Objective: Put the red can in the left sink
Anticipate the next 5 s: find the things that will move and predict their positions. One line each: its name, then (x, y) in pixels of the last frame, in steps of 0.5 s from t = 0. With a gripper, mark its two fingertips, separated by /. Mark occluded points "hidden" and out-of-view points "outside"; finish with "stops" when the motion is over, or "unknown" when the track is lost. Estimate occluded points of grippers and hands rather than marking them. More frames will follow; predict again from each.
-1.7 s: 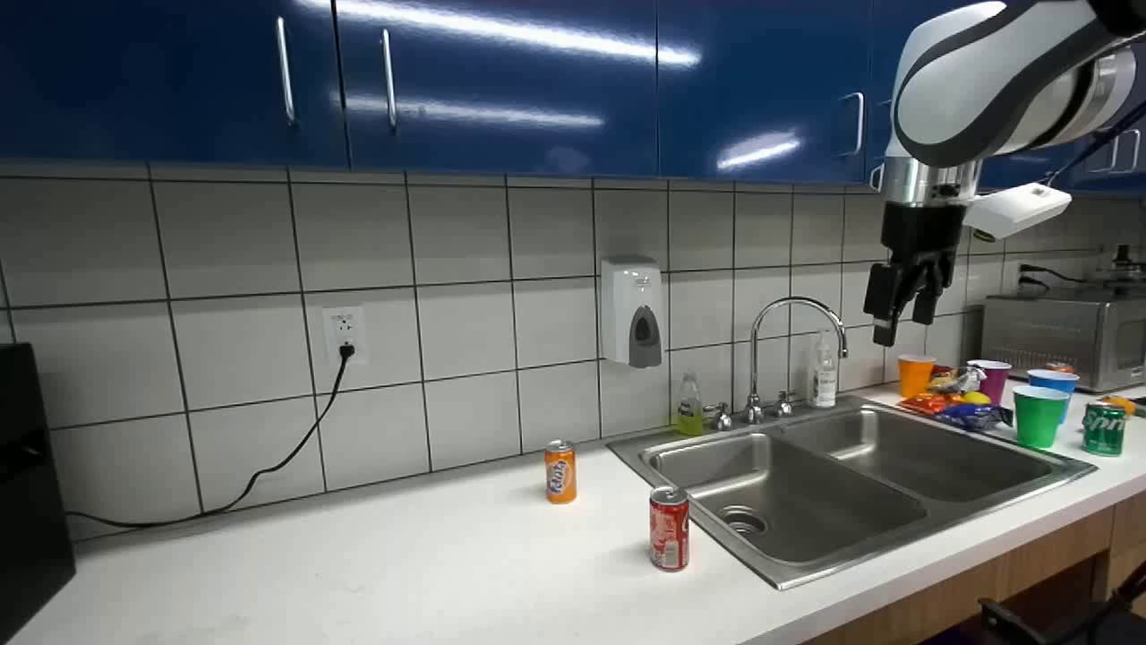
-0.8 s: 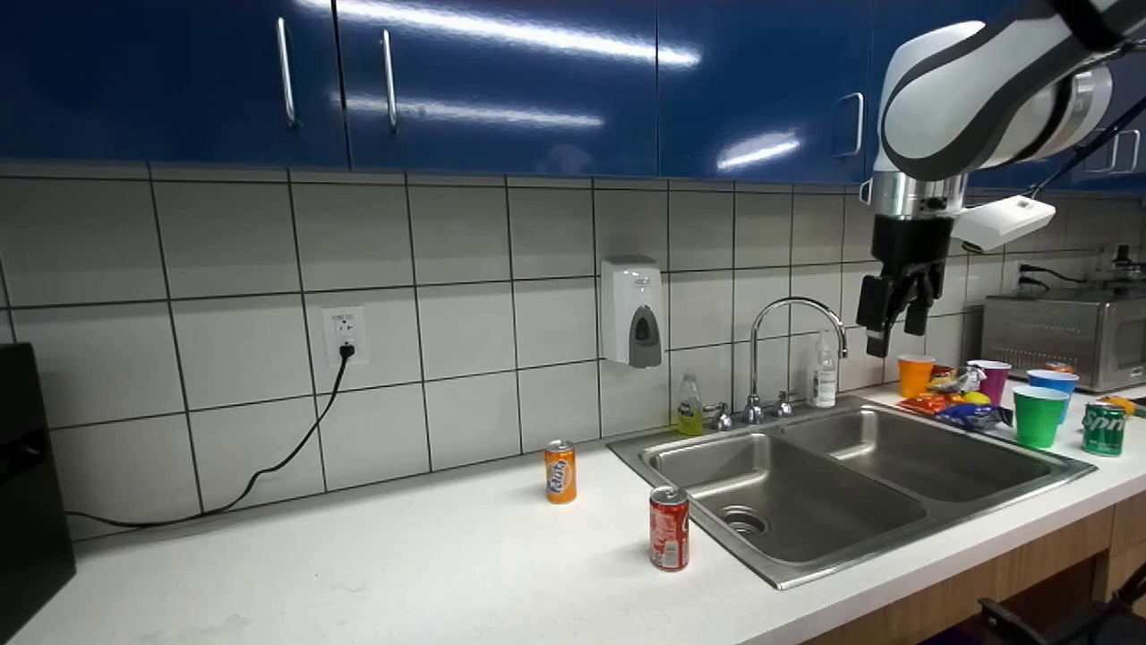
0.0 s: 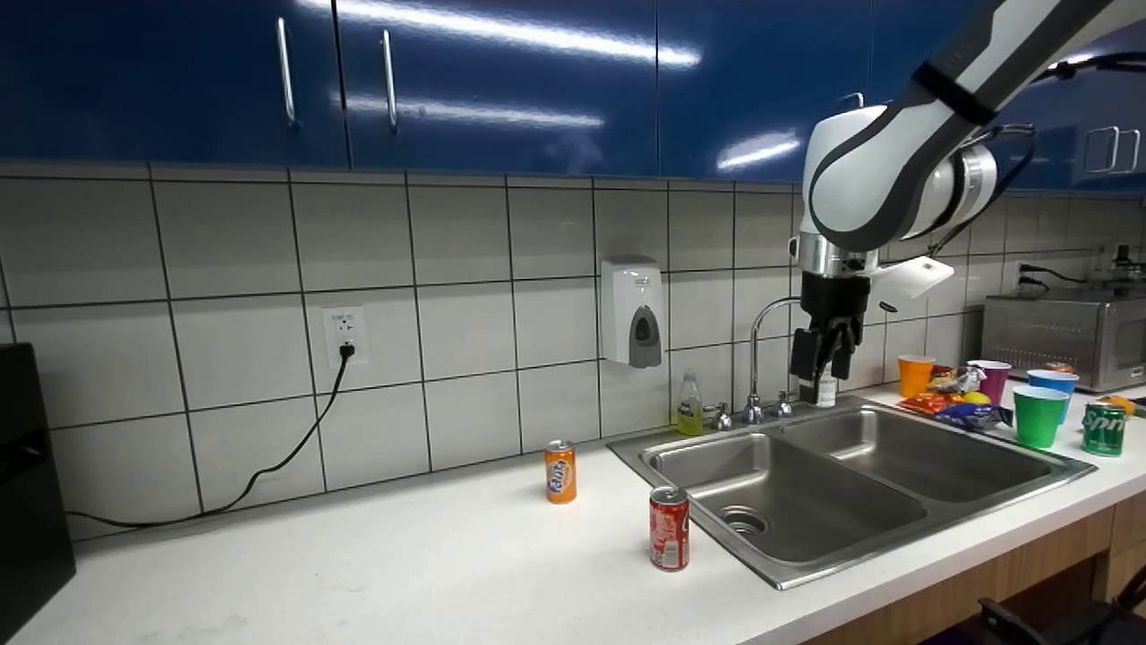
gripper: (836, 377)/(811, 401) (803, 398)/(779, 423) (767, 412)/(743, 438) (733, 430)/(708, 455) (710, 439)/(684, 464) (701, 452)/(676, 478) (692, 460)/(668, 487) (691, 472)/(666, 499) (693, 484)/(668, 512) (690, 491)/(666, 520) (686, 496)/(662, 525)

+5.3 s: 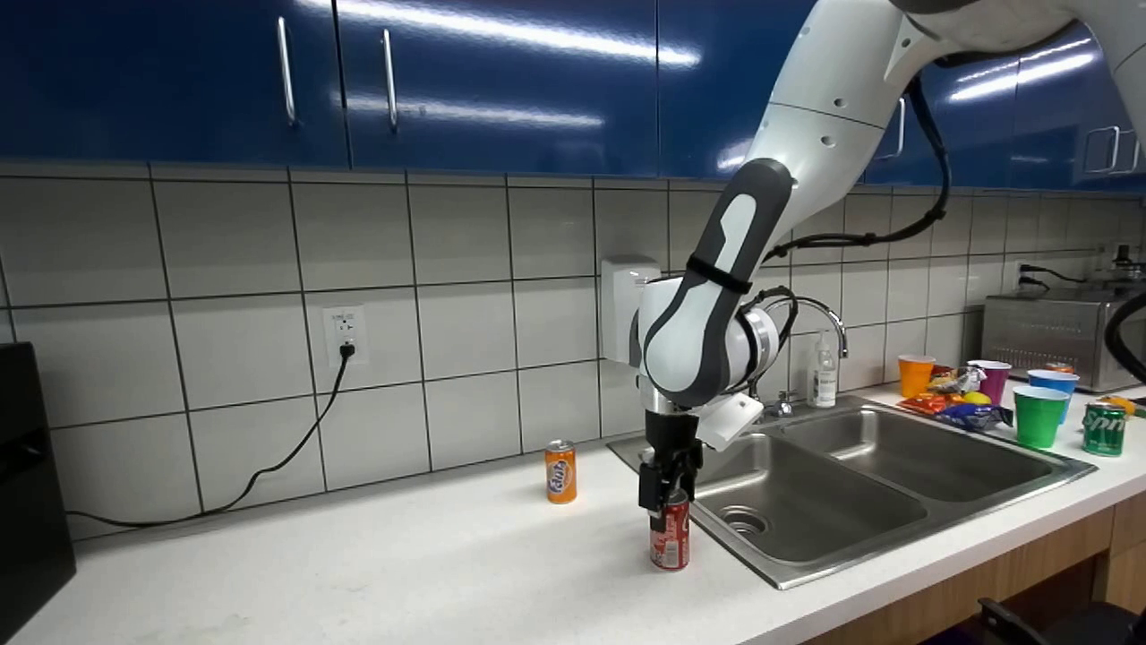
red soda can: (670, 529) (670, 528) (670, 527) (670, 527) (673, 521) (669, 501) (664, 480) (670, 462) (679, 452) (692, 455) (706, 451)
gripper: (684, 498)/(660, 528) (682, 500)/(658, 530) (677, 510)/(661, 531) (676, 510)/(661, 530) (681, 505)/(665, 524) (676, 490)/(660, 509) (672, 468)/(656, 486) (676, 449)/(659, 466) (687, 438)/(669, 454) (700, 438)/(682, 453) (713, 436)/(694, 450)

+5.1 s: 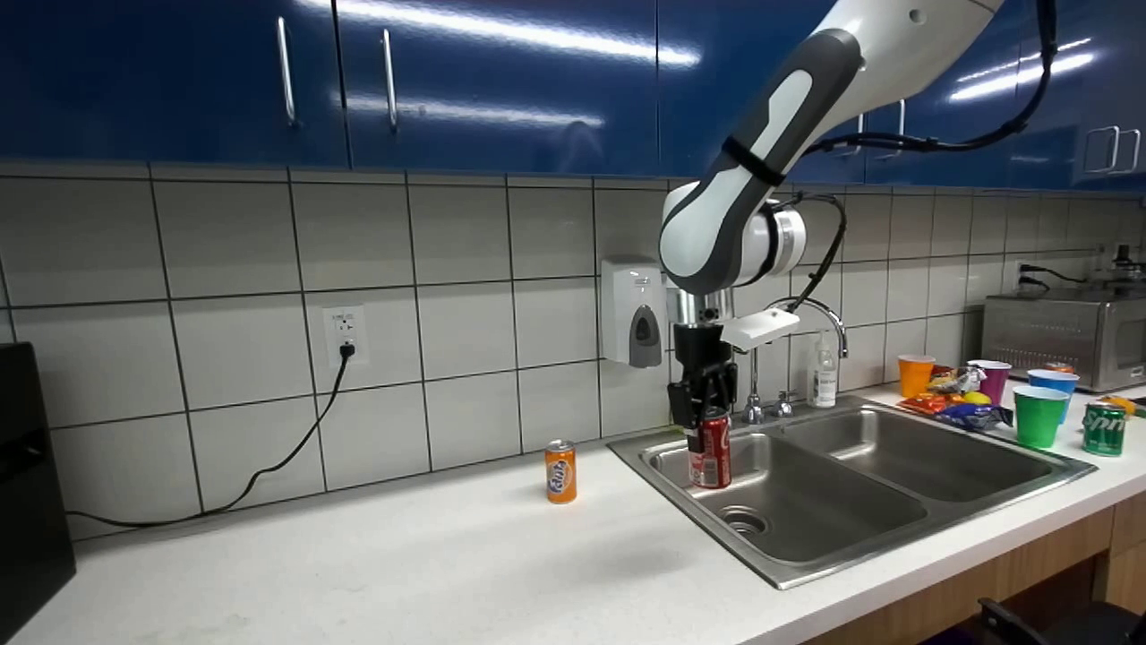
red soda can: (709, 450) (740, 454) (771, 459) (805, 463) (827, 475) (819, 480) (811, 486) (803, 492) (793, 507) (795, 517) (797, 528)
gripper: (717, 435)/(698, 450) (741, 439)/(722, 453) (779, 444)/(760, 459) (814, 448)/(795, 464) (837, 460)/(817, 476) (841, 471)/(821, 487) (830, 474)/(811, 491) (812, 480)/(793, 497) (801, 495)/(781, 510) (802, 514)/(779, 528) (806, 522)/(782, 536)

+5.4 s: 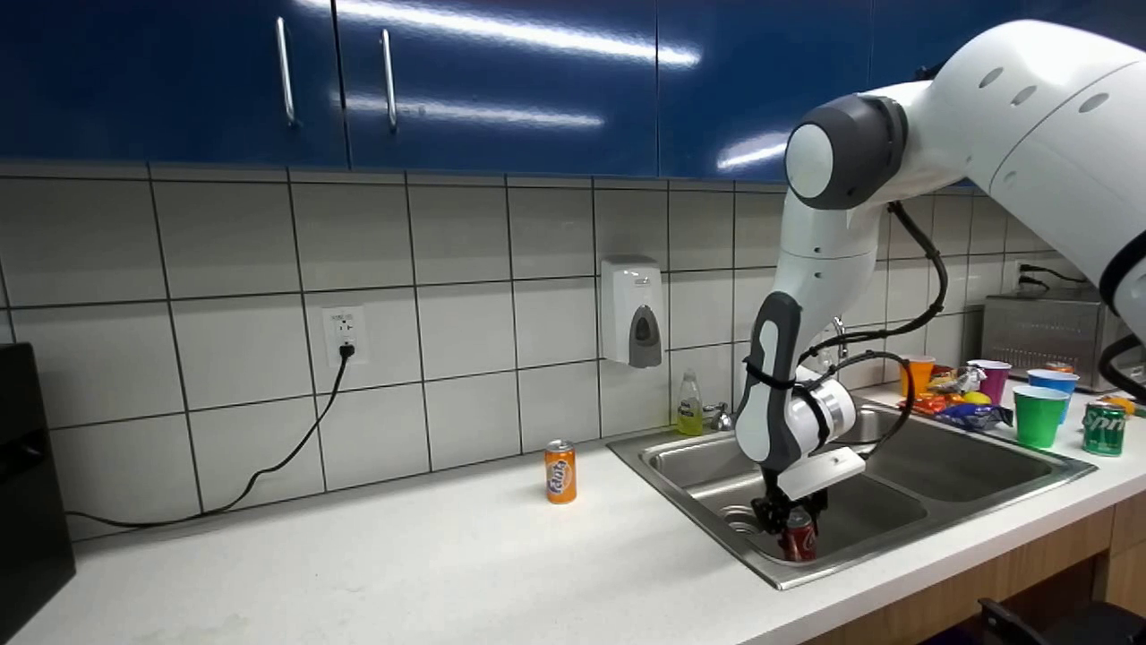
gripper: (811, 532)/(786, 546) (814, 535)/(787, 549) (824, 532)/(785, 552) (825, 514)/(786, 533) (829, 485)/(789, 504) (825, 456)/(786, 476) (805, 433)/(767, 453) (764, 419)/(730, 439) (733, 411)/(699, 431) stops

